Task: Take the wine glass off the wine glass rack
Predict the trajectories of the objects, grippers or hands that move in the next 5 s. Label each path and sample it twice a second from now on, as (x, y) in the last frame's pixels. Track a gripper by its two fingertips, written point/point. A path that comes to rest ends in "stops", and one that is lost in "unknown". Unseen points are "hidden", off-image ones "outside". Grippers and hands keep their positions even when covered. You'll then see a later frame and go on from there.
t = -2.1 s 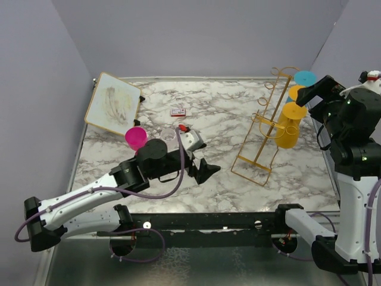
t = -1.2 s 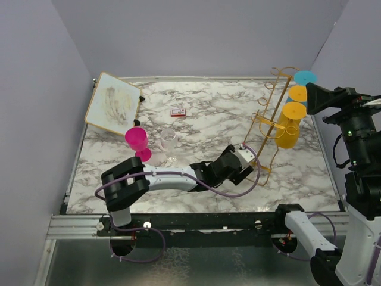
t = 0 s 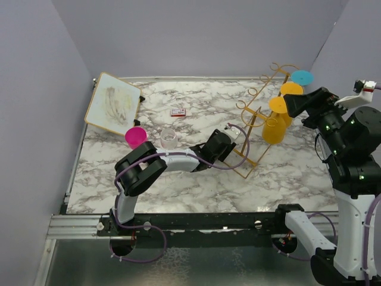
yellow wine glass: (276, 121) (276, 121) (276, 121) (276, 121) (276, 121) (276, 121) (277, 121) (281, 118) (286, 118) stops
robot's left gripper: (215, 142)/(224, 149) (216, 137)/(229, 146) (214, 143)/(228, 154) (207, 139)/(221, 151) (205, 137)/(220, 149) (204, 137)/(219, 149) (204, 133)/(219, 146) stops
robot's right gripper: (287, 95)/(305, 103) (288, 106)/(298, 118) (289, 105)/(294, 114) (288, 105)/(290, 111) (286, 105)/(288, 110) (289, 104)/(290, 108) (289, 107)/(289, 108) (290, 107)/(291, 107) (298, 108)/(298, 108) stops

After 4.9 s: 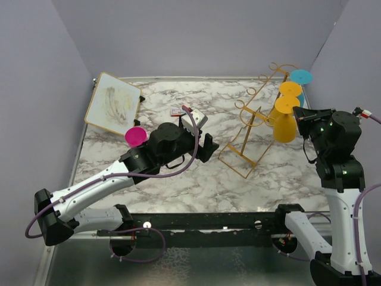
yellow wine glass: (286, 119) (294, 119) (337, 89) (283, 94) (243, 121) (238, 124) (233, 124) (230, 122) (186, 125) (198, 143) (205, 140)
robot's left gripper: (203, 132)/(218, 145) (202, 132)/(218, 145) (203, 124)/(219, 137) (209, 108)/(225, 126) (231, 108)/(241, 121) (238, 114)/(244, 124) (240, 116)/(246, 126) (234, 112)/(241, 123) (178, 117)/(195, 132) (192, 137)/(205, 152) (202, 133)/(215, 145)
robot's right gripper: (297, 108)/(297, 109) (305, 110)/(305, 111) (321, 110)/(322, 110) (268, 148)/(268, 147) (255, 161)/(255, 160) (252, 163)/(252, 162) (249, 162)/(249, 161) (248, 173)/(253, 146) (260, 168)/(281, 140) (266, 155)/(294, 126) (279, 156)/(314, 127)

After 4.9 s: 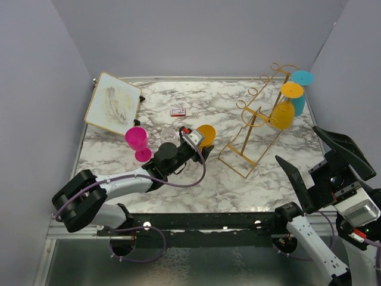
robot's left gripper: (200, 133)/(213, 145) (202, 133)/(215, 144) (201, 135)/(215, 145) (200, 135)/(214, 146) (198, 133)/(215, 145) (190, 123)/(209, 136) (182, 118)/(203, 131) (181, 117)/(202, 130) (185, 116)/(205, 133) (182, 118)/(201, 137) (179, 114)/(199, 134)
robot's right gripper: (278, 156)/(314, 127) (279, 157)/(315, 128) (283, 159)/(321, 130) (283, 159)/(320, 130) (283, 159)/(320, 130) (289, 135)/(326, 103) (260, 77)/(288, 71) (301, 60)/(324, 69) (311, 92)/(318, 105) (310, 87)/(314, 97) (303, 94)/(304, 99)

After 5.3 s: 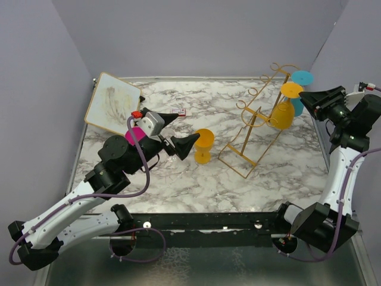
yellow wine glass: (286, 107) (286, 106) (287, 104) (288, 100) (288, 101) (291, 104) (299, 102) (285, 87) (263, 67) (242, 64) (239, 72)
robot's left gripper: (180, 115)/(199, 133) (180, 115)/(200, 133) (179, 114)/(199, 133) (179, 115)/(199, 133) (179, 115)/(199, 133) (179, 115)/(199, 133) (179, 116)/(199, 134) (179, 116)/(199, 135) (181, 115)/(201, 132) (191, 102)/(212, 117) (202, 68)/(222, 77)
robot's right gripper: (301, 94)/(302, 99) (299, 93)/(299, 96) (298, 94)/(298, 95) (299, 94)/(299, 94) (301, 96)/(301, 96) (304, 96)/(304, 97) (311, 95)/(311, 96) (321, 89)/(321, 90) (307, 59)/(308, 59) (246, 88)/(246, 88) (252, 109)/(252, 108)

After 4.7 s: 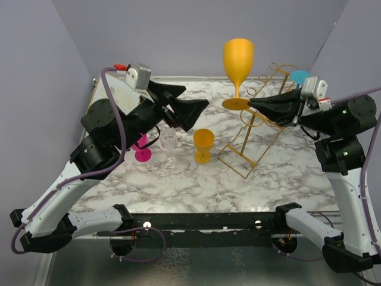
yellow wine glass: (238, 70) (240, 75) (236, 81) (230, 88) (228, 91) (228, 92) (214, 106) (206, 153) (212, 170) (206, 169) (204, 169)
robot's left gripper: (187, 87)/(209, 100) (210, 75)/(226, 76) (223, 88)/(231, 87) (223, 83)/(231, 84) (224, 86)/(234, 86) (224, 84)/(234, 85) (211, 92)/(221, 102) (204, 140)/(209, 162) (210, 158)/(216, 179) (202, 158)/(211, 177) (200, 159)/(210, 177)
robot's right gripper: (249, 101)/(249, 100) (253, 115)/(253, 114) (247, 123)/(247, 122) (241, 129)/(241, 128) (239, 132)/(239, 131) (238, 133)/(238, 132) (238, 139)/(246, 117) (277, 130)/(299, 103) (281, 125)/(305, 101) (293, 115)/(322, 95) (275, 109)/(303, 89)

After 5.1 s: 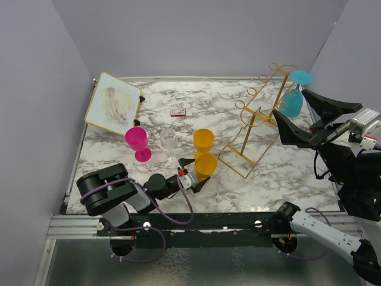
robot's left gripper: (201, 159)/(210, 177) (197, 159)/(208, 178) (181, 151)/(198, 169) (175, 137)/(194, 154) (172, 101)/(196, 114) (176, 95)/(198, 108) (181, 100)/(202, 115) stops
robot's right gripper: (275, 109)/(302, 89) (274, 109)/(302, 89) (272, 108)/(300, 88) (242, 91)/(267, 73) (250, 40)/(277, 36) (332, 71)/(344, 84) (316, 82)/(317, 92) (315, 79)/(314, 86) (307, 79)/(307, 84) stops

